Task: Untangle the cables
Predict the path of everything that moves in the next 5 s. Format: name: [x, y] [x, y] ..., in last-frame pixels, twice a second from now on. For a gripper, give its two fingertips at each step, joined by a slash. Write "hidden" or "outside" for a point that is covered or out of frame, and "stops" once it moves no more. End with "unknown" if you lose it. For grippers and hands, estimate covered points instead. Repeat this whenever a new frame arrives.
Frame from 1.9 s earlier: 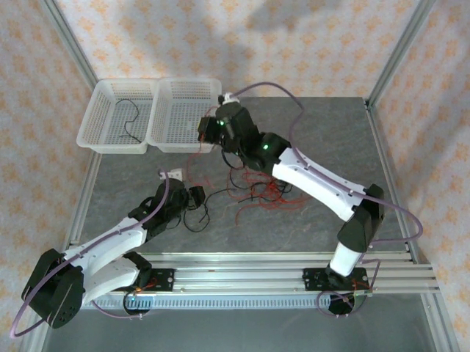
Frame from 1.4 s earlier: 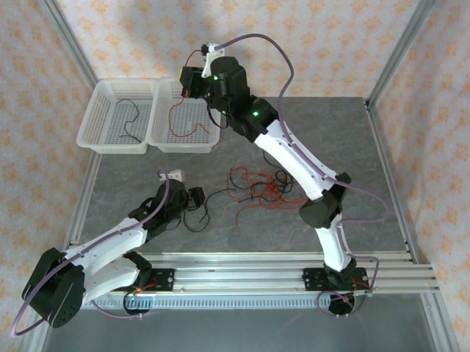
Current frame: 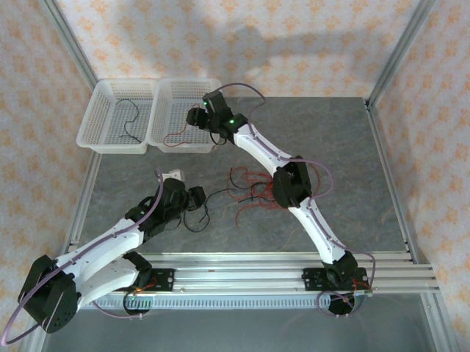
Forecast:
red cable: [185, 128] [187, 125] [187, 125] [185, 124] [182, 121] stops
black cable: [207, 208] [207, 208] [207, 208] [207, 208] [208, 204] [210, 195] [212, 186] [208, 174] [197, 158] [178, 134] [159, 111]
robot's left gripper: [188, 195]/[201, 191] [184, 199]/[198, 194] [181, 212]/[194, 207] [178, 218]/[190, 215] [178, 205]/[189, 203] [189, 202]/[190, 202] [192, 189]/[192, 189] [185, 168]/[185, 168] [179, 134]/[179, 134] [170, 95]/[170, 95] [133, 67]/[133, 67]
robot's right gripper: [190, 118]/[201, 122] [196, 112]/[209, 115] [206, 123]/[221, 123] [242, 142]/[258, 142] [255, 155]/[270, 156] [261, 164]/[277, 166] [276, 169]/[292, 172] [278, 179]/[293, 183] [273, 190]/[288, 193] [273, 193]/[287, 196] [272, 196]/[286, 200]

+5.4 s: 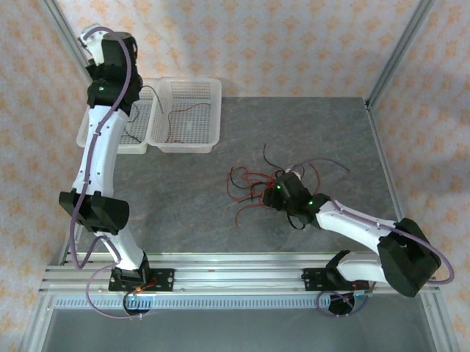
black cable: [143, 92] [133, 112] [129, 130] [126, 136] stops
red cable: [292, 192] [292, 192] [292, 192] [292, 192] [292, 192] [292, 192] [292, 192] [286, 186] [262, 157] [242, 128] [222, 99]
robot's left gripper: [95, 60]/[95, 60] [89, 81]/[89, 81] [115, 125]/[116, 124] [114, 129]/[128, 122] [134, 108]/[151, 102] [165, 120]/[183, 116] [173, 136]/[191, 132] [180, 147]/[198, 144] [192, 151]/[209, 150] [201, 159]/[219, 159] [193, 167]/[210, 166]
robot's right gripper: [268, 196]/[282, 199] [265, 196]/[279, 199] [263, 197]/[277, 200] [265, 197]/[279, 200] [279, 189]/[294, 192] [268, 194]/[277, 195] [267, 201]/[274, 202] [268, 194]/[268, 194] [260, 150]/[260, 150] [247, 111]/[247, 111] [226, 85]/[226, 85]

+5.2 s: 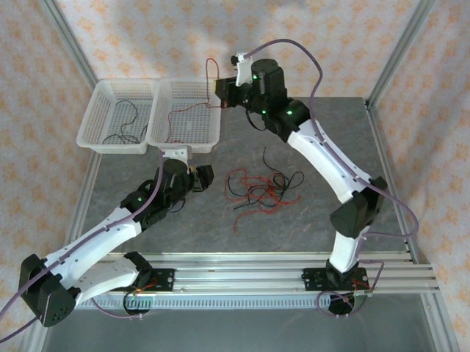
red cable: [214, 87] [195, 98] [193, 109] [194, 116] [192, 119] [188, 120] stops
robot's left gripper: [192, 168]/[209, 167] [192, 169]/[208, 167] [191, 168]/[207, 167] [191, 168]/[207, 167] [190, 169]/[207, 168] [189, 169]/[205, 168] [189, 170]/[205, 168] [206, 181]/[221, 180] [240, 195]/[251, 195] [247, 187]/[257, 187] [240, 189]/[250, 189]
robot's right gripper: [215, 83]/[215, 83] [188, 82]/[188, 82] [193, 111]/[193, 111] [197, 124]/[197, 124] [186, 116]/[186, 116] [185, 117]/[189, 118] [192, 119]/[204, 120] [234, 123]/[249, 123] [286, 166]/[298, 168] [290, 182]/[300, 184] [288, 182]/[297, 184]

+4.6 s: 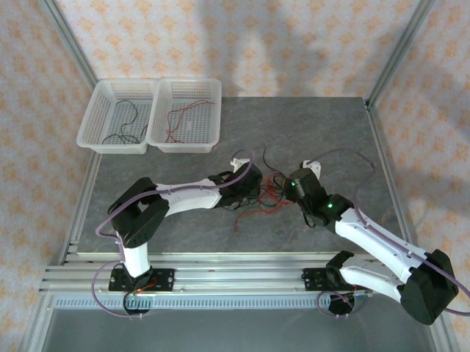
red cable: [245, 185] [245, 185] [246, 185] [248, 175] [250, 163] [240, 127] [191, 97] [182, 95] [189, 111] [191, 125] [191, 125]
black cable: [267, 188] [267, 188] [267, 188] [267, 187] [266, 185] [270, 187] [276, 192] stops
robot's left gripper: [245, 186]/[255, 186] [241, 189]/[250, 189] [247, 186]/[250, 186] [249, 179]/[249, 179] [255, 146]/[255, 146] [239, 109]/[239, 109] [194, 73]/[194, 73] [185, 63]/[185, 63] [192, 99]/[192, 99] [192, 123]/[203, 121] [197, 100]/[220, 98]
robot's right gripper: [290, 182]/[300, 184] [288, 182]/[297, 184] [286, 182]/[295, 184] [278, 181]/[287, 183] [266, 190]/[273, 192] [274, 192]/[280, 195] [283, 199]/[290, 202] [283, 191]/[294, 196] [285, 192]/[295, 197] [284, 189]/[295, 194] [291, 185]/[301, 191]

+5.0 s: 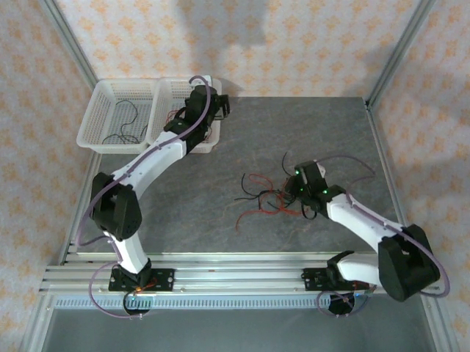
black cable: [275, 183] [275, 183] [275, 182] [276, 175] [277, 167] [277, 160] [275, 155] [273, 149] [272, 151] [271, 161] [271, 167]
robot's left gripper: [198, 100]/[220, 97] [199, 112]/[222, 110] [197, 122]/[219, 119] [195, 124]/[217, 121] [197, 135]/[219, 133] [238, 157]/[259, 163] [257, 158]/[277, 168] [251, 153]/[270, 162] [235, 150]/[256, 162] [251, 138]/[270, 156] [254, 141]/[262, 149]
robot's right gripper: [291, 185]/[301, 190] [291, 184]/[300, 185] [293, 177]/[299, 177] [295, 176]/[300, 176] [297, 162]/[297, 162] [289, 134]/[289, 134] [285, 115]/[285, 115] [282, 117]/[282, 117] [280, 121]/[280, 121] [270, 139]/[270, 139] [269, 141]/[269, 141]

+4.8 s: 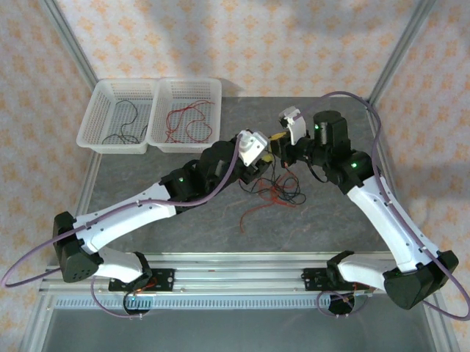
black cable: [271, 166] [270, 170] [261, 158] [231, 143] [159, 110] [140, 106] [119, 109] [116, 118] [120, 124] stops
robot's left gripper: [252, 140]/[268, 154] [257, 142]/[257, 143] [252, 139]/[252, 139] [207, 122]/[207, 122] [132, 98]/[132, 98] [103, 90]/[103, 90] [84, 94]/[84, 94] [97, 114]/[97, 114] [104, 131]/[115, 123] [123, 111]/[140, 102] [151, 104]/[170, 97]
robot's right gripper: [269, 141]/[269, 141] [271, 141]/[271, 141] [268, 144]/[272, 141] [265, 133]/[285, 126] [266, 124]/[292, 121] [267, 131]/[293, 130] [267, 140]/[290, 140] [265, 150]/[285, 152] [265, 161]/[284, 164] [274, 172]/[292, 177] [282, 186]/[291, 189]

